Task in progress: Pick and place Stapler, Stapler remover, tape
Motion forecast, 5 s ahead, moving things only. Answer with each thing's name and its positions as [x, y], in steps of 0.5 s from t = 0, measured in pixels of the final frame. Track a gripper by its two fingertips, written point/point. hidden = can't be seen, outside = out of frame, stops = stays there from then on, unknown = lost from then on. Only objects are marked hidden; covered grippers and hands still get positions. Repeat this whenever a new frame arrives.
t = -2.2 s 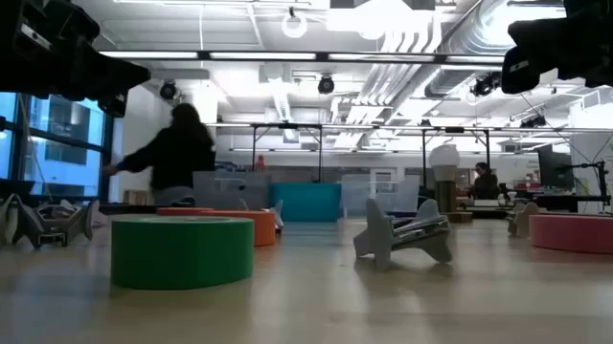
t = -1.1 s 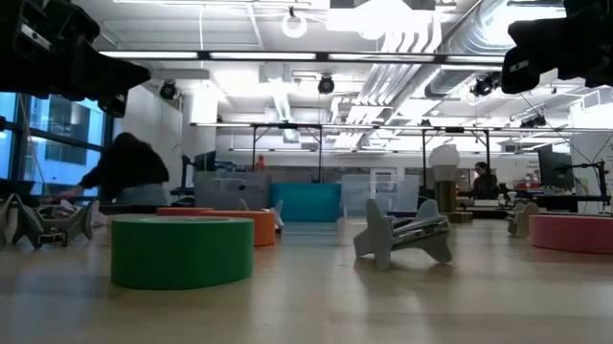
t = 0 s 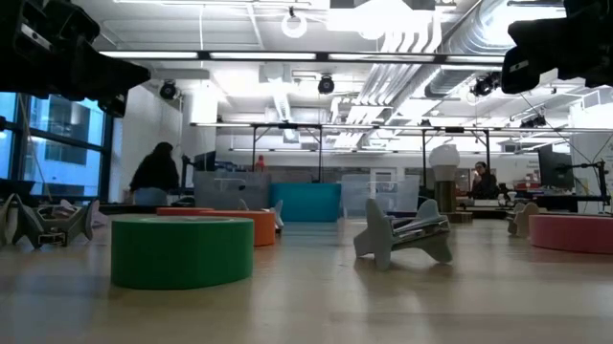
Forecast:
robot's right gripper: [512, 27]/[512, 27] [512, 27]/[512, 27] [506, 31]/[506, 31] [475, 57]/[475, 57] [471, 94]/[471, 94] [497, 96]/[497, 96] [520, 149]/[521, 151] [529, 173]/[538, 184] [530, 200]/[537, 208] [524, 221]/[530, 227] [525, 231]/[529, 234]

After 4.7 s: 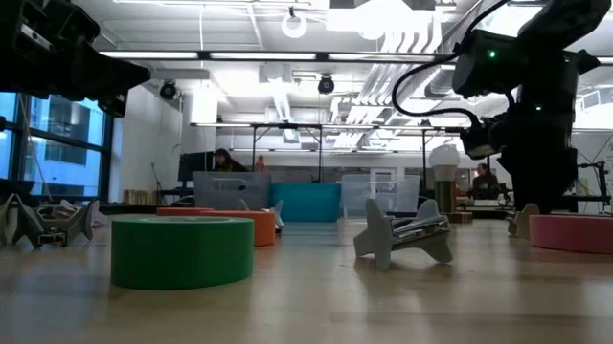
beige staple remover: [528, 221] [531, 221] [533, 221] [536, 220] [525, 208] [468, 146] [396, 111] [335, 131] [317, 165] hidden hidden
robot's right gripper: [525, 228]/[531, 232] [525, 232]/[529, 234] [528, 233]/[530, 234] [531, 234]/[532, 234] [532, 229]/[533, 230] [466, 171]/[467, 172] [378, 106]/[379, 107] [320, 141]/[321, 141] [314, 181]/[316, 182] [315, 183]/[321, 184] [321, 165]/[328, 167]

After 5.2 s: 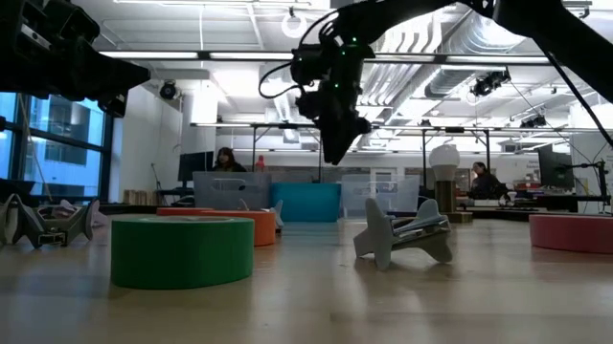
purple tape roll: [413, 221] [413, 221] [413, 221] [413, 221] [413, 221] [416, 221] [420, 220] [425, 219] [423, 215] [417, 210] [417, 210]
robot's right gripper: [329, 161]/[334, 163] [362, 146]/[366, 150] [423, 158]/[427, 161] [431, 173]/[437, 179] [428, 199]/[437, 204] [422, 226]/[432, 227] [425, 230]/[431, 230] [430, 230]/[431, 230] [420, 222]/[421, 223] stops

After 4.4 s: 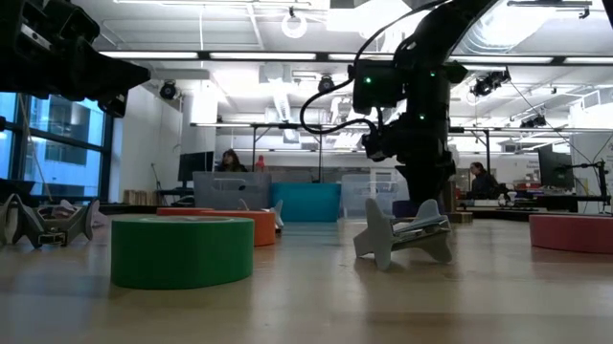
purple tape roll: [417, 210] [417, 210] [417, 210] [411, 197] [399, 177] [382, 153] [375, 143] [369, 169] [367, 189] [365, 195] [364, 202]
robot's right gripper: [419, 221]/[420, 222] [419, 221]/[420, 222] [419, 221]/[420, 221] [414, 209]/[415, 210] [396, 184]/[397, 185] [377, 157]/[378, 158] [377, 150]/[378, 151] [374, 177]/[376, 177] [373, 195]/[375, 195] [366, 198]/[371, 198] [367, 198]/[377, 199]

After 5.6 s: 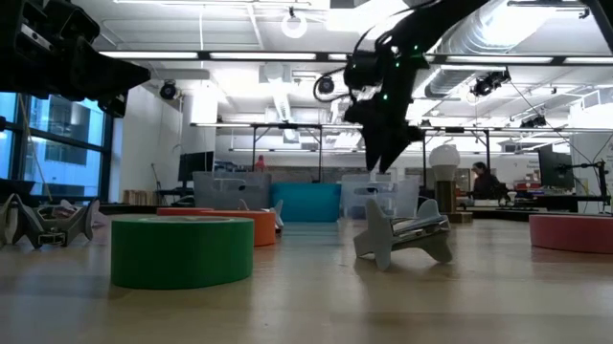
robot's right gripper: [369, 169]/[380, 171] [374, 141]/[381, 145] [386, 132]/[388, 137] [428, 133]/[425, 139] [457, 136]/[453, 143] [481, 146]/[478, 151] [510, 147]/[512, 153] [562, 169]/[565, 173] [582, 209]/[584, 207] [587, 241]/[589, 239] [598, 254]/[599, 253]

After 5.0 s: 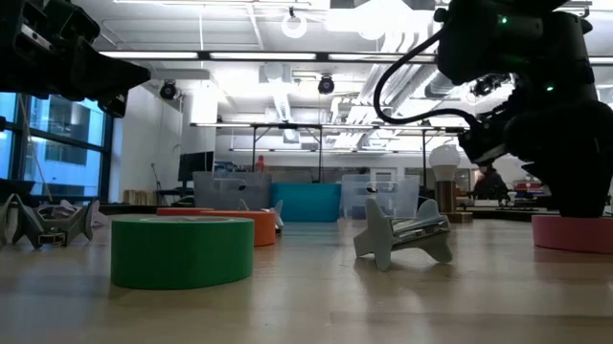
pink tape roll: [582, 233] [530, 194] [457, 162] [398, 147] [370, 167] [370, 197] [373, 202] stops
robot's right gripper: [598, 254]/[599, 253] [529, 215]/[530, 216] [430, 138]/[430, 139] [387, 135]/[388, 135] [368, 174]/[370, 174] [373, 203]/[375, 203] [371, 205]/[374, 205] [369, 205]/[376, 206] [365, 198]/[375, 199] [361, 171]/[368, 174] [346, 161]/[351, 163]

